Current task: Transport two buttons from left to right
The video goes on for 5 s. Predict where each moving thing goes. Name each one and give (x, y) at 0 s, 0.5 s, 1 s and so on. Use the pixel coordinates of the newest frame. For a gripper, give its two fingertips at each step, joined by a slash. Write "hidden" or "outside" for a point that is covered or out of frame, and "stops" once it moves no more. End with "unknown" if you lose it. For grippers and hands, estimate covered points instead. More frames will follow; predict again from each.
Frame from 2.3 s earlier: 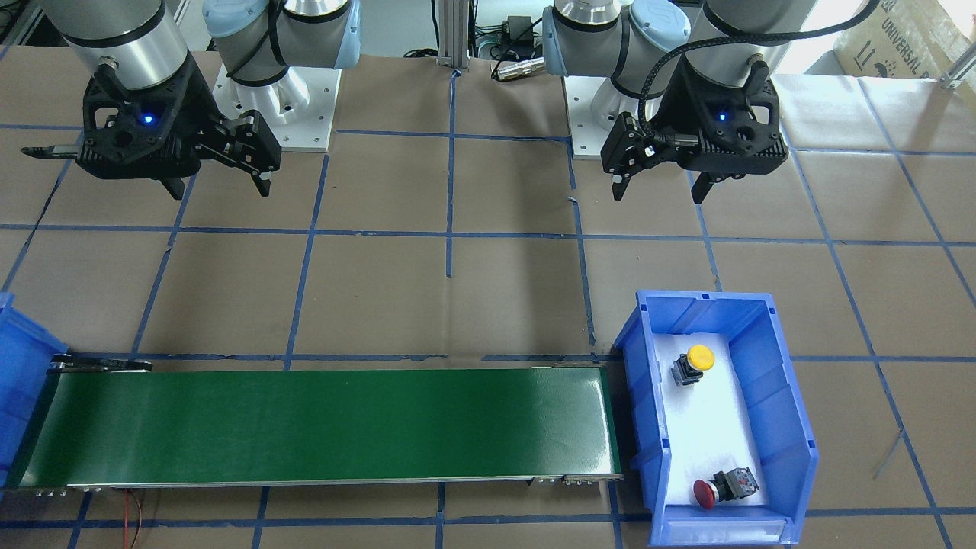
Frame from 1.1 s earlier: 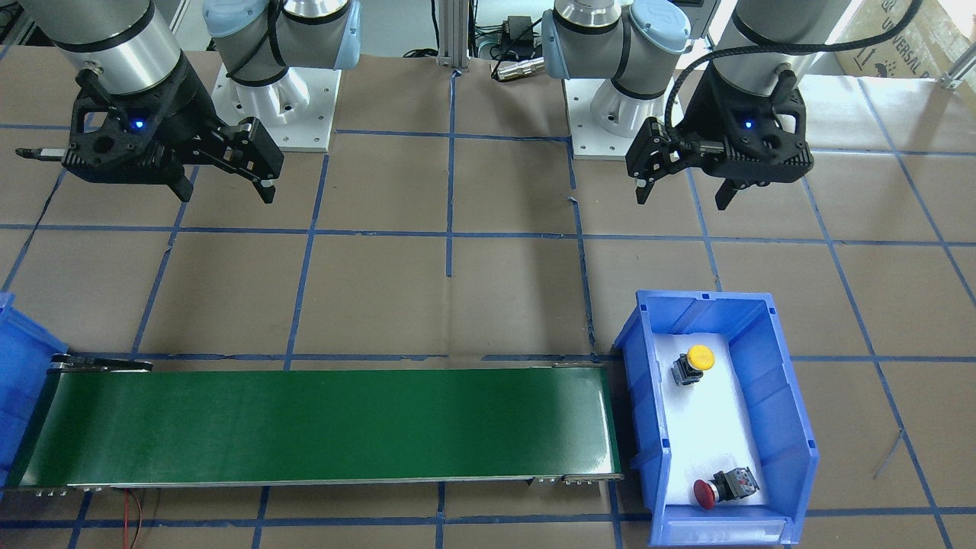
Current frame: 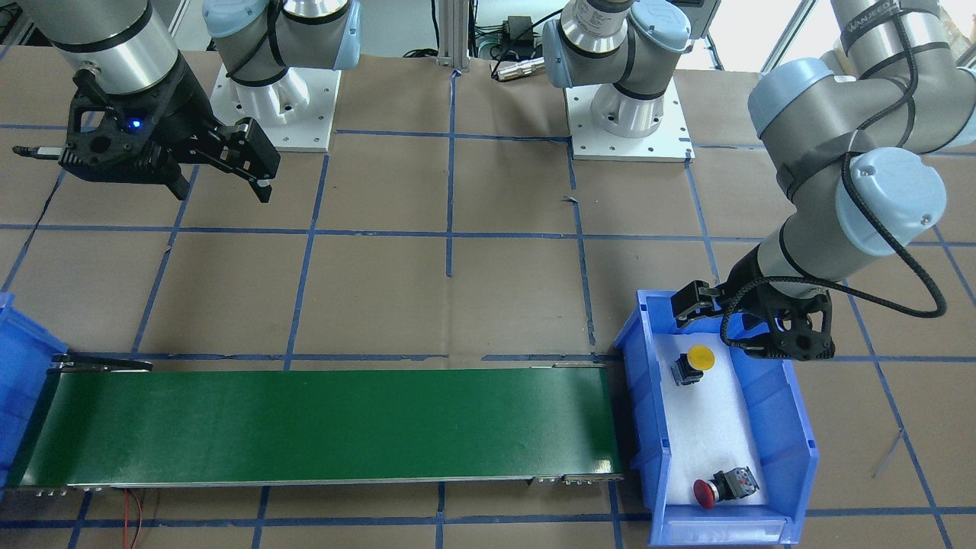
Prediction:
yellow push button: (694, 364) (694, 364) (694, 364) (702, 368) (693, 373) (629, 375) (566, 378) (542, 399) (528, 407) (519, 406) (509, 406)
robot's left gripper: (736, 336)/(677, 335) (726, 369)/(670, 368) (717, 362)/(669, 360) (707, 363)/(676, 361) (722, 367)/(699, 366) (671, 346)/(644, 344) (574, 377)/(549, 375) (549, 400)/(525, 398) (566, 397)/(512, 390) (616, 354)/(547, 344) (721, 404)/(654, 370)

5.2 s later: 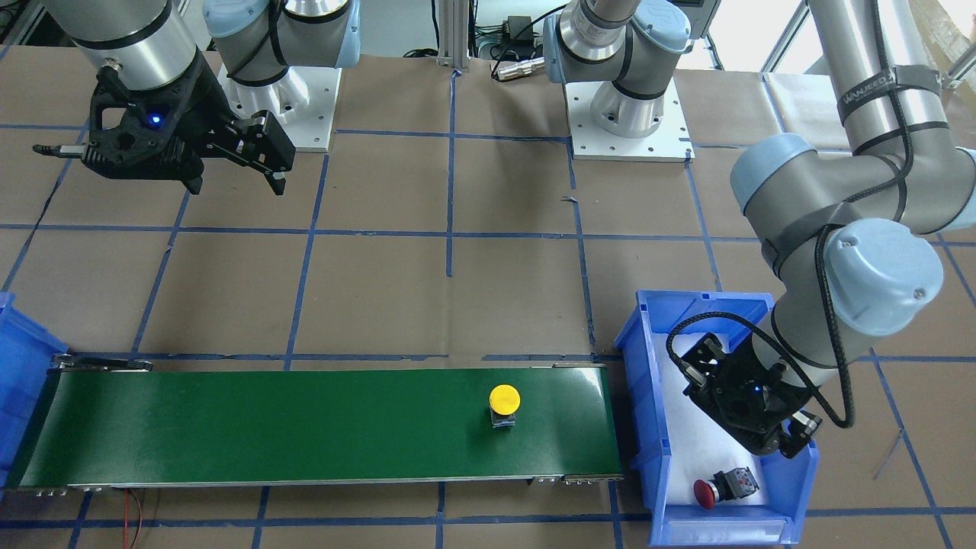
yellow push button: (505, 406) (494, 406) (483, 406) (473, 406) (463, 406) (453, 406) (443, 407) (432, 407) (422, 407) (412, 407) (402, 407)
red push button: (726, 486) (726, 486) (726, 486) (726, 486) (726, 486) (724, 482) (722, 478) (720, 473) (719, 469) (719, 465) (719, 457)
robot's left gripper: (745, 440)/(687, 390) (744, 485)/(709, 423) (748, 499)/(716, 438) (741, 503)/(710, 442) (738, 502)/(708, 442) (741, 511)/(710, 451) (736, 510)/(705, 451) (728, 492)/(698, 434) (725, 481)/(696, 425) (728, 487)/(701, 435) (723, 477)/(708, 449)

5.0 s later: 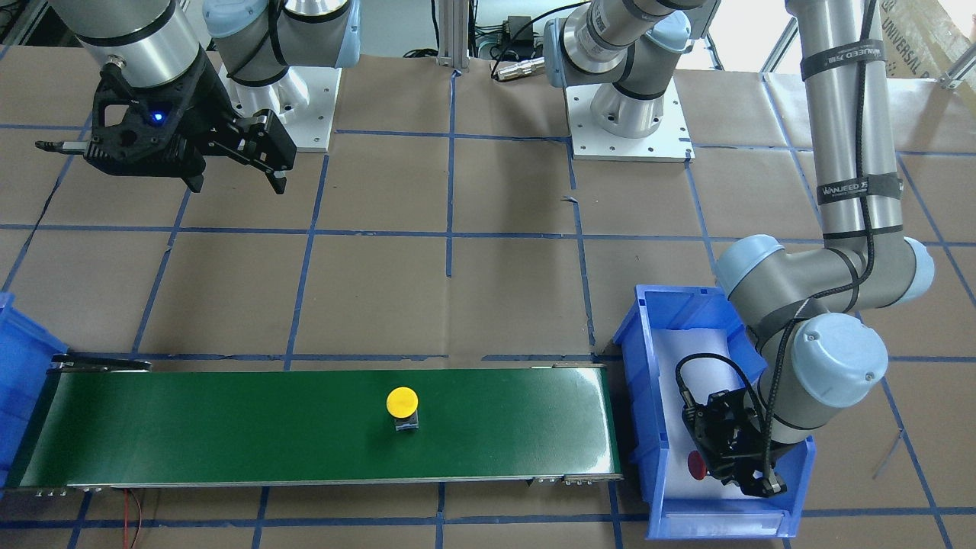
yellow push button: (403, 407) (392, 407) (382, 407) (372, 407) (363, 407) (352, 408) (341, 409) (330, 409) (319, 409) (309, 409) (300, 409)
red push button: (718, 461) (724, 419) (663, 386) (590, 381) (561, 400) (545, 409) (531, 415) (521, 416) (510, 415) (500, 415) (492, 415)
robot's left gripper: (723, 477)/(708, 449) (736, 448)/(719, 419) (682, 402)/(666, 373) (588, 388)/(569, 362) (574, 399)/(544, 388) (554, 406)/(525, 407) (542, 405)/(512, 407) (558, 380)/(496, 382) (581, 257)/(511, 251) (611, 185)/(542, 176) (626, 178)/(556, 172)
robot's right gripper: (279, 188)/(203, 186) (279, 188)/(203, 186) (278, 188)/(202, 186) (277, 188)/(201, 187) (275, 189)/(199, 187) (273, 190)/(195, 193) (272, 239)/(193, 255) (250, 267)/(171, 299) (234, 310)/(162, 356) (237, 319)/(189, 380) (244, 347)/(214, 411)

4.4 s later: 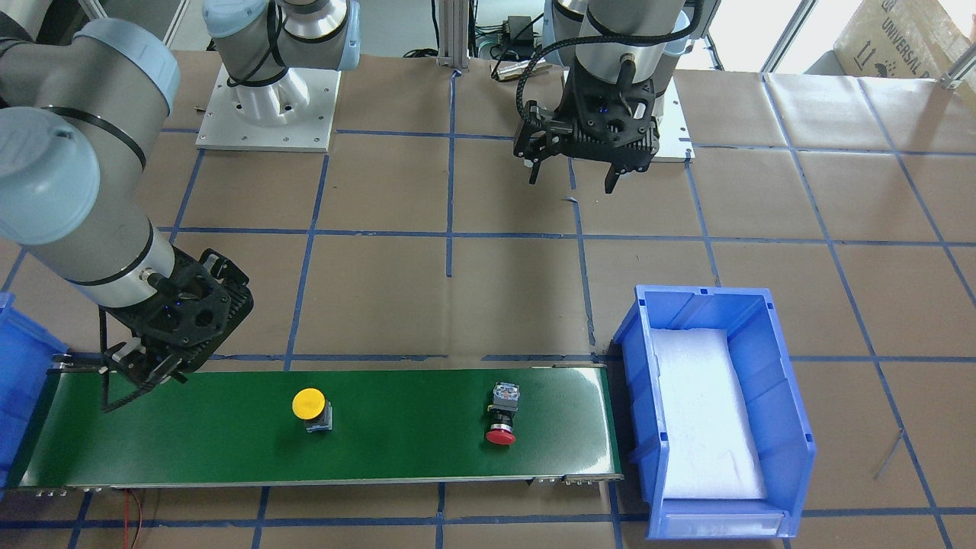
yellow push button: (311, 409) (302, 409) (293, 409) (284, 409) (275, 409) (267, 409) (231, 412) (140, 424) (55, 435) hidden hidden
red push button: (502, 415) (494, 415) (486, 415) (478, 415) (468, 415) (458, 415) (448, 415) (439, 415) (429, 415) (420, 415) (412, 415)
robot's left gripper: (604, 189)/(535, 179) (625, 178)/(556, 172) (624, 180)/(554, 174) (624, 176)/(555, 170) stops
robot's right gripper: (235, 314)/(181, 373) (242, 342)/(209, 406) (250, 362)/(228, 426) (251, 377)/(233, 440) (263, 392)/(246, 455) (275, 389)/(259, 452) (271, 396)/(262, 435) (240, 416)/(229, 448) (78, 429)/(48, 464) outside outside

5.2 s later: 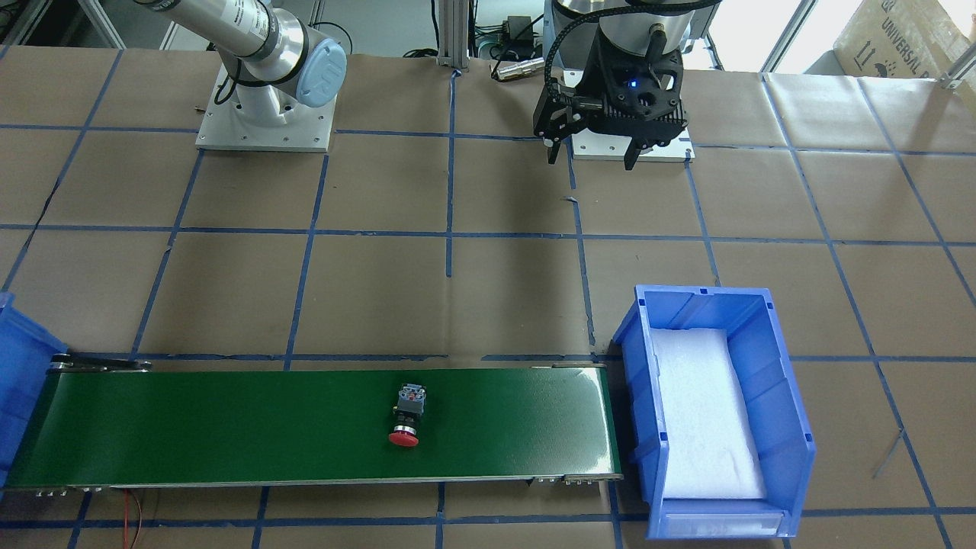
red push button: (407, 415) (399, 415) (390, 415) (380, 416) (371, 416) (363, 416) (354, 416) (345, 416) (335, 417) (326, 417) (317, 418)
robot's right gripper: outside outside outside outside outside (0, 351)/outside (157, 346)/(76, 385) (251, 374)/(174, 389) (284, 376)/(210, 375) (320, 395)/(256, 380) (344, 411)/(284, 392)

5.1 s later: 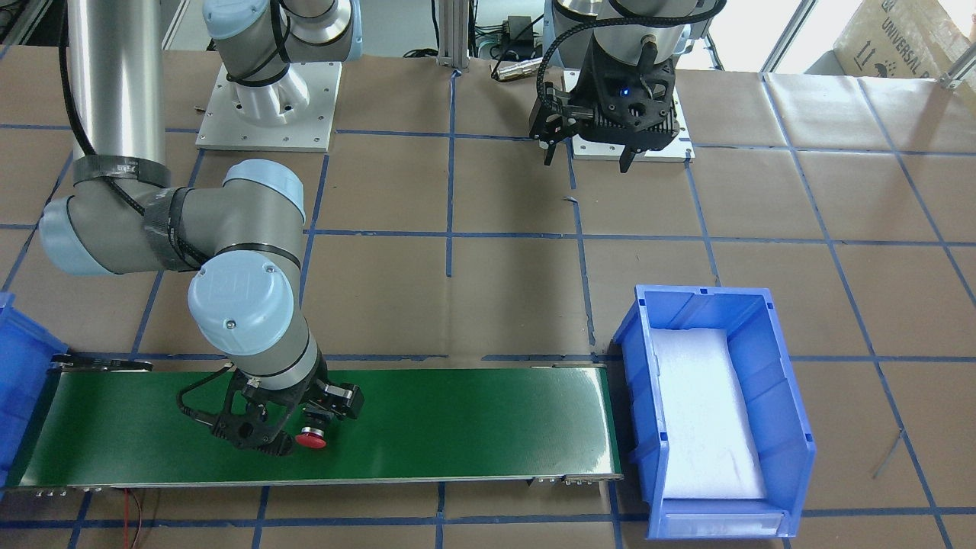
red push button: (316, 418) (279, 417) (242, 415) hidden hidden hidden hidden hidden hidden hidden hidden
robot's left gripper: (619, 166)/(550, 159) (620, 168)/(551, 160) (619, 167)/(550, 160) (619, 166)/(550, 159) (620, 165)/(551, 157) (626, 170)/(556, 163) (649, 177)/(577, 173) (678, 183)/(605, 179) stops
robot's right gripper: (344, 411)/(285, 392) (330, 410)/(301, 401) (292, 406)/(263, 401) (102, 389)/(66, 393) outside outside outside outside outside outside (134, 274)/(45, 278)

